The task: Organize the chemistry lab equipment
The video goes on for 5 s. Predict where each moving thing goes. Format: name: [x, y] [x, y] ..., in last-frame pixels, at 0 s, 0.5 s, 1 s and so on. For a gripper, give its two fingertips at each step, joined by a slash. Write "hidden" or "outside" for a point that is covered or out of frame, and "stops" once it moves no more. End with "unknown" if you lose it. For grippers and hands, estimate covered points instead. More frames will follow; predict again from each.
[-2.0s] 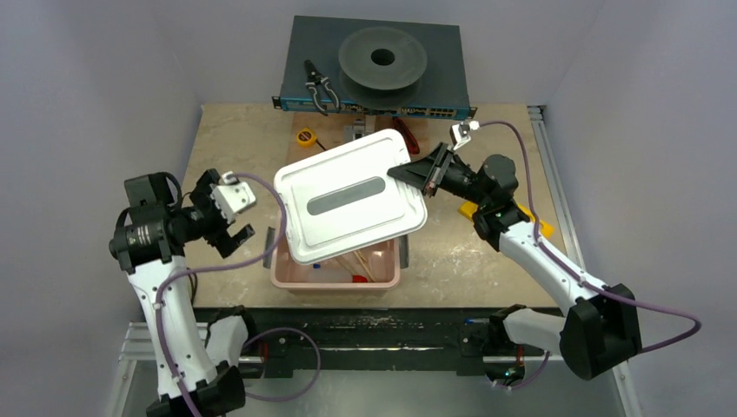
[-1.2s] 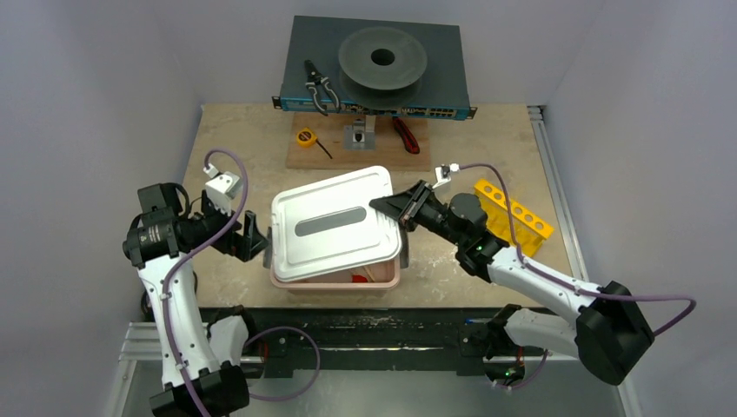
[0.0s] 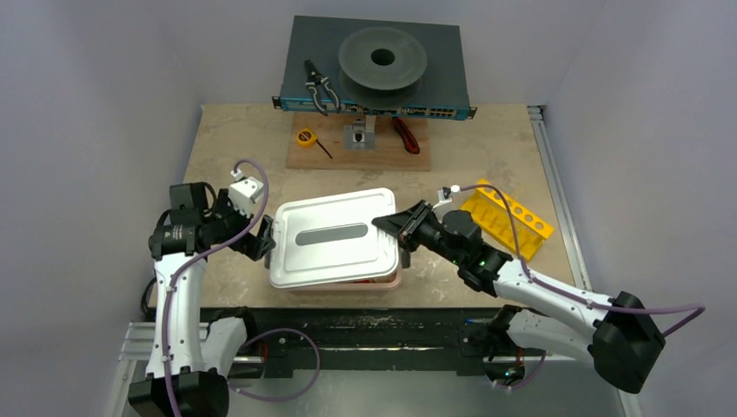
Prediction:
pink bin with grey latches: [336, 250] [336, 250] [336, 250] [336, 250] [338, 250] [340, 250] [341, 250] [341, 250] [341, 250] [343, 245] [343, 231]
robot's left gripper: [247, 224]/[275, 243] [245, 224]/[274, 244] [242, 210]/[272, 231] [237, 211]/[268, 231] [234, 213]/[266, 233] [235, 215]/[266, 234] [241, 218]/[272, 234] [253, 230]/[281, 240] [268, 236]/[284, 243] [275, 222]/[288, 227] [278, 200]/[293, 206]
robot's right gripper: [374, 222]/[376, 225] [379, 224]/[395, 234] [388, 225]/[411, 229] [382, 235]/[403, 235] [392, 233]/[402, 234] [393, 235]/[407, 236] [392, 221]/[403, 221] [377, 222]/[382, 222] [375, 226]/[377, 226] [387, 207]/[388, 207] [393, 195]/[394, 196]

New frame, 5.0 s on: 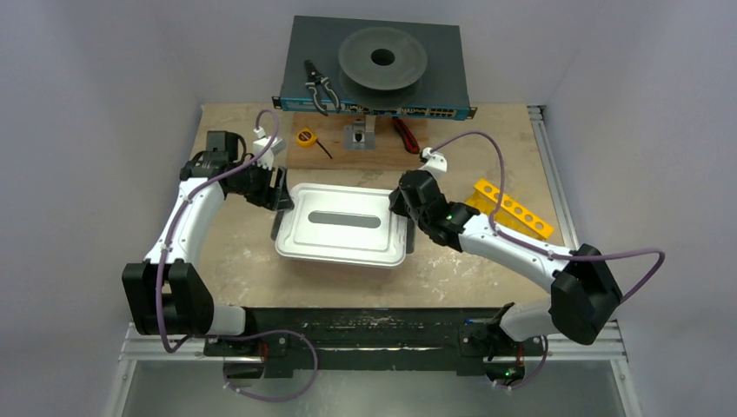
robot's left gripper: [278, 199]/[293, 205] [268, 212]/[294, 223] [275, 228]/[296, 230] [282, 230]/[299, 231] [280, 227]/[296, 232] [284, 222]/[290, 224] [284, 223]/[300, 229] [284, 223]/[304, 232] [281, 224]/[300, 235] stops
robot's right gripper: [393, 195]/[394, 196] [398, 202]/[400, 202] [393, 211]/[395, 211] [389, 213]/[390, 213] [388, 213]/[389, 213] [389, 212]/[390, 213] [382, 220]/[400, 222] [391, 222]/[425, 226] [399, 236]/[424, 243] [393, 238]/[412, 247] [396, 237]/[409, 242]

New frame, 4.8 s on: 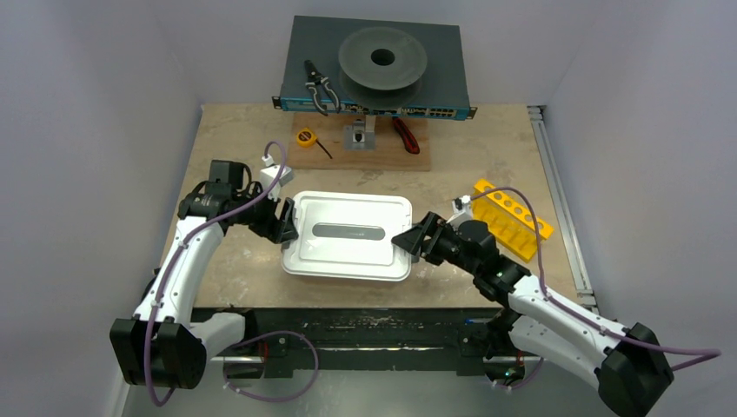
robot's left gripper: [280, 223]/[297, 235] [279, 223]/[296, 235] [280, 223]/[296, 234] [279, 223]/[293, 234] [278, 206]/[298, 220] [268, 200]/[294, 216] [255, 200]/[285, 208] [255, 194]/[285, 202] [252, 188]/[283, 192] stops
robot's right gripper: [392, 239]/[408, 246] [398, 232]/[411, 237] [396, 232]/[409, 234] [395, 230]/[408, 232] [408, 224]/[421, 227] [425, 197]/[458, 205] [438, 197]/[473, 204] [446, 176]/[481, 182] [458, 178]/[493, 182] [462, 175]/[496, 178] [468, 175]/[501, 179]

